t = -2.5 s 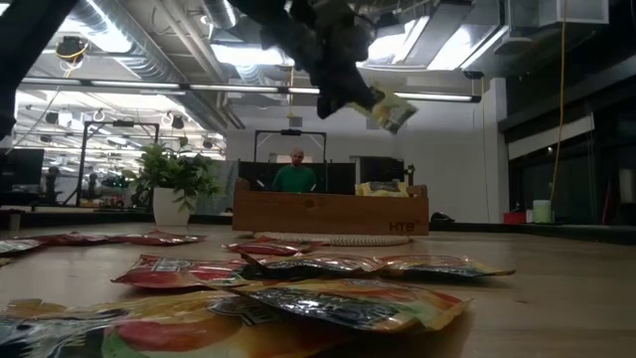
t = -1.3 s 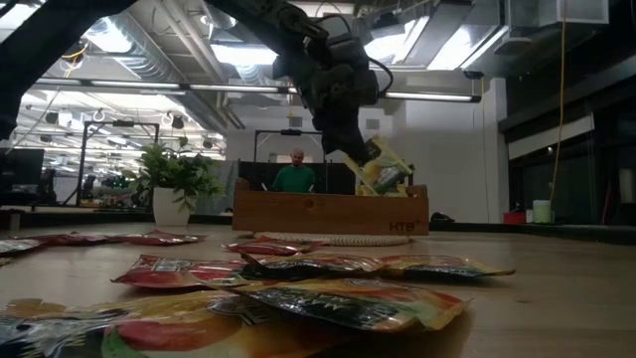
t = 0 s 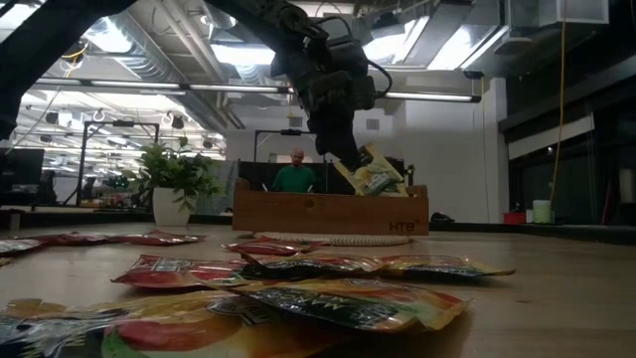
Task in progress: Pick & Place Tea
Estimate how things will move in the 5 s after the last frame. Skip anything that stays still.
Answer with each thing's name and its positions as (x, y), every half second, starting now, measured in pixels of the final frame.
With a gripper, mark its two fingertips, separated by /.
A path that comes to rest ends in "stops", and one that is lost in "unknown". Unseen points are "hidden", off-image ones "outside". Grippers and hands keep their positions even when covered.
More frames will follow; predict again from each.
yellow tea packet: (371, 174) (380, 186) (382, 189) (382, 189) (382, 189) (382, 189) (382, 190) (380, 192) (379, 192) (378, 185) (378, 181)
robot's left gripper: (355, 163)/(355, 161) (365, 161)/(366, 155) (359, 166)/(362, 161) (367, 114)/(367, 114) (350, 46)/(350, 46) outside outside outside stops
robot's right gripper: outside outside outside (412, 14)/(411, 19) (401, 56)/(401, 56) (394, 131)/(394, 132) (388, 177)/(388, 177) (386, 206)/(386, 206) (380, 208)/(380, 208) (379, 183)/(379, 183) (379, 141)/(379, 141)

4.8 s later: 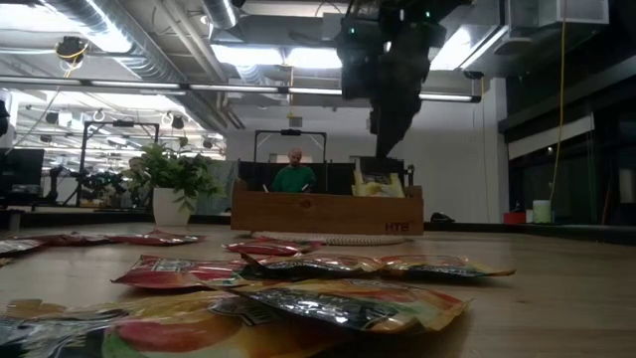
orange mango tea packet: (441, 266) (441, 266) (441, 266) (441, 266) (441, 266) (441, 266) (441, 266) (449, 265) (473, 270) (495, 270) (499, 268)
robot's right gripper: (378, 154)/(378, 154) (389, 130)/(389, 130) (418, 105)/(418, 105) (406, 77)/(406, 78) (448, 129)/(449, 134) (459, 197)/(478, 217) (438, 246)/(464, 260) (452, 266)/(462, 268) (453, 266)/(453, 266) (426, 201)/(426, 201) (461, 191)/(470, 200)

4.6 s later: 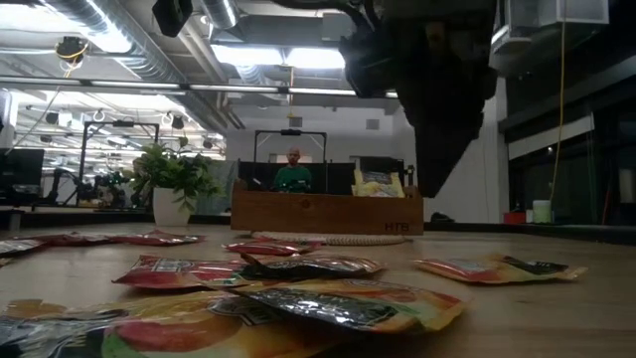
orange mango tea packet: (499, 268) (499, 268) (501, 267) (504, 266) (472, 209) (374, 66) (344, 53) (330, 71) (323, 123) (324, 171) (330, 182)
robot's right gripper: (423, 195)/(423, 195) (470, 200)/(482, 206) (486, 269)/(493, 256) (494, 279)/(495, 275) (460, 203)/(460, 203) (363, 29)/(363, 29) (346, 8)/(346, 8) (330, 43)/(330, 43) (318, 102)/(318, 102) (320, 157)/(320, 157) (327, 158)/(327, 158)

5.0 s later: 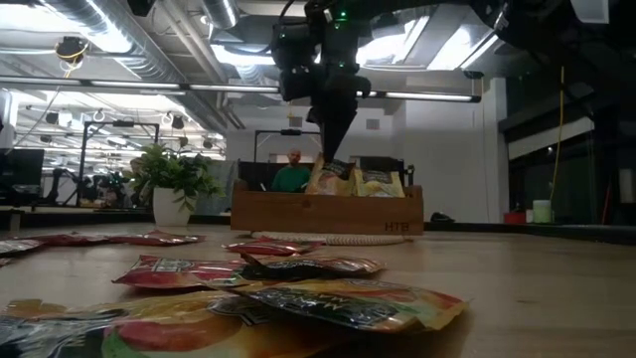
orange mango tea packet: (330, 182) (323, 204) stops
orange and black tea packet: (313, 266) (313, 266) (313, 266) (313, 266) (313, 266) (313, 266) (313, 266) (313, 266) (313, 266) (318, 258) (328, 261)
robot's right gripper: (327, 158)/(327, 158) (320, 155)/(318, 158) (317, 129)/(316, 141) (317, 111)/(321, 123) (295, 51)/(318, 86) outside/(299, 68) outside/(384, 77) outside/(367, 80) (452, 272)/(386, 269) outside/(373, 311) outside/(377, 326)

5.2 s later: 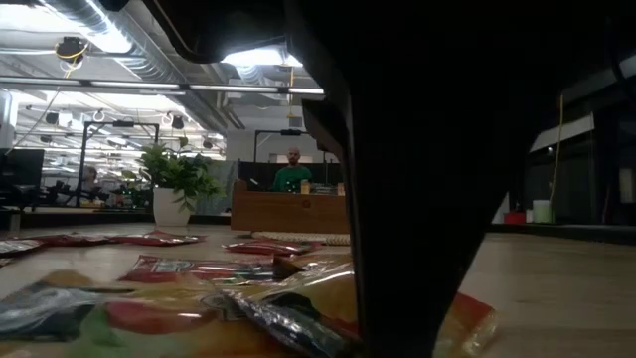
orange mango tea packet: (356, 312) (356, 314) (391, 297) (370, 296) (366, 295) (373, 299) (374, 300) (372, 300) (364, 301) (343, 299) (337, 298)
orange mango tea packet: (152, 318) (143, 319) (144, 325) (147, 327) (147, 327) (147, 329) (149, 329) (152, 329) (159, 330) (149, 332) (149, 332)
robot's right gripper: (393, 351)/(386, 340) (384, 345)/(383, 343) (397, 316)/(396, 310) (376, 257)/(379, 250) (343, 265)/(353, 254) outside/(372, 320) (372, 346)/(371, 344) (365, 346)/(365, 346) (365, 356)/(362, 344) (347, 287)/(333, 261) (428, 284)/(357, 257)

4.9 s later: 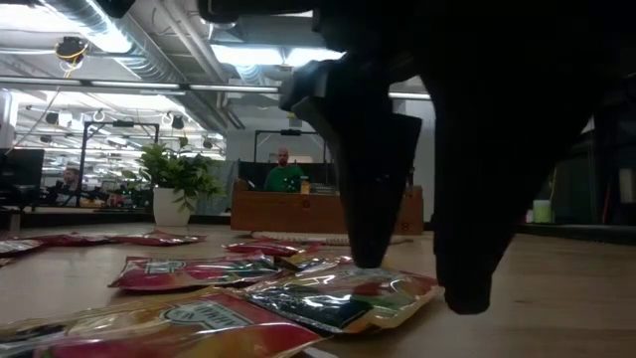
orange mango tea packet: (338, 298) (343, 299) (362, 300) (375, 307) (375, 306) (373, 303) (373, 303) (361, 309) (379, 288) (366, 271) (316, 65)
orange mango tea packet: (149, 332) (148, 332) (147, 333) (136, 336) (131, 338) stops
robot's right gripper: (436, 289)/(364, 259) (372, 270)/(314, 251) (394, 346)/(335, 316) (339, 341)/(337, 340) (327, 218)/(327, 218) (368, 192)/(378, 208) (336, 218)/(392, 216) (346, 316)/(403, 287) (385, 339)/(389, 336) (354, 253)/(354, 253) (310, 82)/(310, 82)

